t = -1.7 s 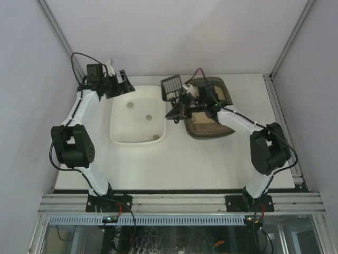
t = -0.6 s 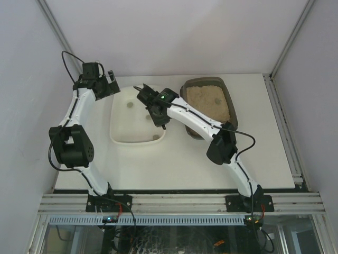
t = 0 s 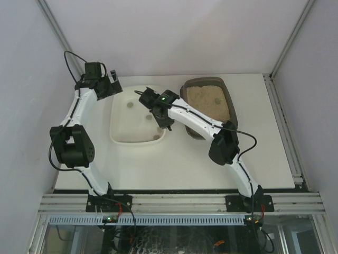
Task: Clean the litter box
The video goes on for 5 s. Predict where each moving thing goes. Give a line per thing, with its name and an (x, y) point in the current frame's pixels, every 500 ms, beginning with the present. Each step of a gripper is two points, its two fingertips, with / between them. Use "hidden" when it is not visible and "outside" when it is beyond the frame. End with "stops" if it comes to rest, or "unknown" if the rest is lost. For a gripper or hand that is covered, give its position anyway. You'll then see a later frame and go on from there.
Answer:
black slotted litter scoop: (156, 106) (191, 105) (211, 104) (216, 103) (216, 103) (219, 102) (220, 102) (220, 103) (217, 102) (216, 102) (218, 107)
robot's left gripper: (105, 96)/(121, 91) (141, 87)/(157, 84) (147, 94)/(162, 91) (148, 95)/(163, 93) (147, 95)/(162, 92) (148, 95)/(162, 91) (150, 95)/(164, 91) (150, 94)/(164, 91) (150, 94)/(164, 91) (150, 95)/(164, 92) (150, 98)/(164, 94)
robot's right gripper: (169, 125)/(171, 124) (211, 123)/(212, 123) (218, 126)/(220, 126) (218, 127)/(220, 127) (211, 124)/(213, 124) (215, 119)/(216, 120) (218, 118)/(220, 119) (219, 121)/(221, 121) (214, 120)/(215, 120) (206, 117)/(207, 117) (209, 126)/(210, 126)

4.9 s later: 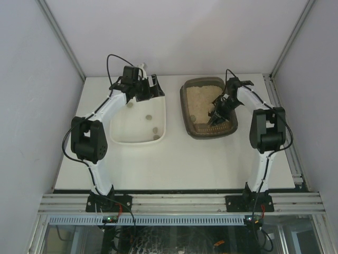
black slotted litter scoop: (218, 107) (218, 107) (214, 103) (212, 101) (213, 103) (211, 104) (176, 94) (156, 106) (170, 109) (192, 109) (213, 109)
grey-green litter clump: hidden hidden (209, 98) (207, 97) (208, 99) (207, 100) (169, 94) (139, 126) hidden hidden hidden
robot's left gripper: (150, 98)/(164, 94) (149, 99)/(163, 96) (147, 104)/(161, 102) (146, 104)/(160, 103) (146, 105)/(160, 104) (146, 105)/(161, 105) (118, 87)/(134, 85) (95, 91)/(112, 84) (103, 91)/(120, 86) (158, 81)/(173, 79) (181, 72)/(193, 68)
robot's right gripper: (209, 125)/(210, 126) (205, 127)/(206, 128) (203, 117)/(203, 118) (201, 118)/(201, 118) (200, 121)/(201, 122) (202, 118)/(202, 119) (174, 114)/(175, 114) (164, 135)/(165, 134) (180, 126)/(182, 125) (204, 129)/(205, 130) (202, 127)/(203, 128)

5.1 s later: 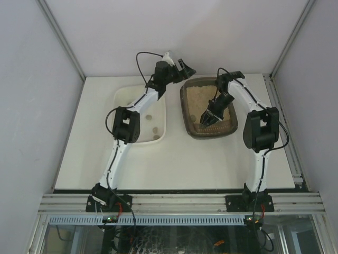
black slotted litter scoop: (213, 110) (212, 117) (212, 126) (211, 131) (208, 132) (204, 137) (209, 136) (218, 135) (222, 134) stops
brown litter box with sand: (209, 108) (211, 115) (215, 123) (217, 131) stops
grey-green litter clump: (193, 118) (195, 125) (197, 132) (198, 139) (198, 141) hidden (204, 129) (211, 129) (220, 130) (225, 132) (219, 133)
robot's left gripper: (186, 76)/(196, 71) (191, 84)/(198, 80) (198, 92)/(206, 88) (204, 97)/(211, 94) (206, 97)/(213, 95) (204, 98)/(211, 97) (196, 97)/(203, 97) (182, 96)/(192, 95) (161, 90)/(174, 90) (147, 99)/(162, 99) (125, 95)/(142, 94)
robot's right gripper: (201, 128)/(203, 129) (201, 134)/(202, 135) (201, 144)/(203, 145) (201, 152)/(202, 153) (198, 149)/(200, 150) (191, 155)/(192, 156) (195, 151)/(196, 152) (205, 154)/(206, 155) (206, 153)/(206, 154) (208, 152)/(209, 153) (207, 155)/(207, 156)

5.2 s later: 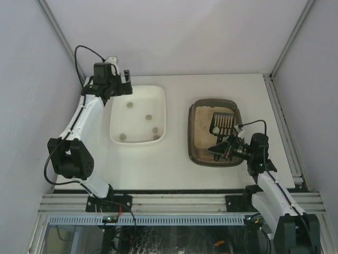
black slotted litter scoop: (221, 130) (177, 103) (152, 107) (151, 107) (168, 101) (253, 90) (270, 111) (274, 116) (273, 115) (276, 118) (283, 127)
brown litter box with sand: (217, 133) (217, 133) (217, 133) (217, 133) (217, 133) (217, 133) (217, 133) (213, 135) (205, 140) (203, 144) (200, 153)
grey-green litter clump: (216, 130) (172, 106) hidden hidden (131, 141) (132, 141) (132, 141) hidden hidden hidden (130, 140)
grey-green litter clump: hidden hidden hidden hidden hidden hidden hidden hidden hidden (186, 156) (179, 149)
grey-green litter clump: hidden hidden hidden hidden hidden hidden hidden hidden hidden (182, 141) (187, 136)
robot's left gripper: (114, 91)/(131, 89) (92, 97)/(110, 93) (87, 107)/(105, 101) (86, 109)/(104, 103) (91, 108)/(109, 102) (148, 101)/(165, 93) (180, 120)/(196, 114) (182, 125)/(197, 125) (191, 121)/(192, 121) (207, 120)/(207, 121) (222, 135)/(221, 136)
robot's right gripper: (207, 150)/(207, 150) (168, 129)/(169, 129) (155, 132)/(157, 132) (162, 127)/(163, 126) (170, 121)/(172, 120) (229, 120)/(231, 121) (245, 136)/(246, 137) (246, 140)/(247, 141) (245, 138)/(247, 139) (248, 140)/(249, 141) (253, 148)/(255, 149)

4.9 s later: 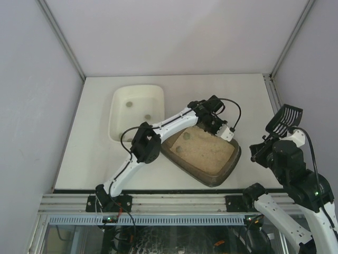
black slotted litter scoop: (282, 125) (293, 138) (300, 145) (304, 149) (302, 149) (271, 133) (233, 128) (226, 139) (220, 148) (217, 146) (211, 145)
brown litter box with sand: (201, 152) (198, 154) (199, 155) (214, 156) (225, 156) stops
grey-green litter clump: (179, 150) (180, 143) (182, 142) (197, 143) (206, 143) (206, 143) (206, 143) (206, 143) (206, 143) (206, 143) (204, 141)
grey-green litter clump: (186, 136) (193, 135) (197, 136) hidden hidden (221, 137) (221, 137) hidden hidden hidden hidden
robot's left gripper: (221, 133)/(220, 134) (225, 150)/(224, 150) (226, 154)/(224, 155) (245, 155)/(240, 158) (259, 141)/(245, 151) (218, 80)/(215, 101) (168, 80)/(186, 82) (171, 94)/(186, 85) (180, 102)/(192, 92) (179, 104)/(192, 94) (177, 106)/(190, 96)
robot's right gripper: (253, 146)/(254, 148) (260, 156)/(261, 157) (264, 159)/(265, 160) (267, 163)/(269, 164) (269, 162)/(270, 164) (244, 156)/(246, 157) (226, 155)/(228, 155) (223, 170)/(225, 171) (218, 169)/(220, 170) (214, 165)/(216, 166) (203, 162)/(204, 163)

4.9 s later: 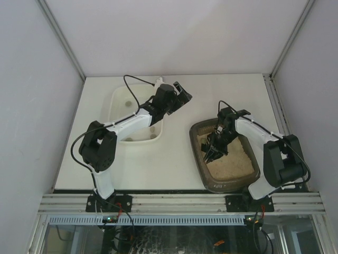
black slotted litter scoop: (211, 145) (210, 146) (212, 148) (218, 148) (220, 152) (221, 147) (224, 144) (221, 145) (197, 122) (162, 102) (147, 110)
grey-green litter clump: (204, 141) (203, 140) (205, 140) (209, 136) (212, 152) (214, 145) (218, 140) (216, 138) (191, 117) hidden hidden
robot's left gripper: (178, 105)/(190, 96) (176, 106)/(189, 97) (176, 106)/(189, 97) (174, 109)/(188, 102) (171, 112)/(185, 109) (153, 105)/(165, 101) (143, 109)/(158, 106) (137, 103)/(154, 102) (121, 90)/(138, 89) (97, 94)/(115, 90) (96, 103)/(113, 99)
robot's right gripper: (204, 161)/(206, 162) (200, 164)/(201, 165) (205, 167)/(206, 168) (207, 170)/(208, 170) (208, 176)/(208, 177) (208, 166)/(207, 166) (209, 163)/(208, 164) (210, 162)/(210, 163) (197, 151)/(197, 152) (151, 122)/(153, 123) (158, 133)/(160, 132)

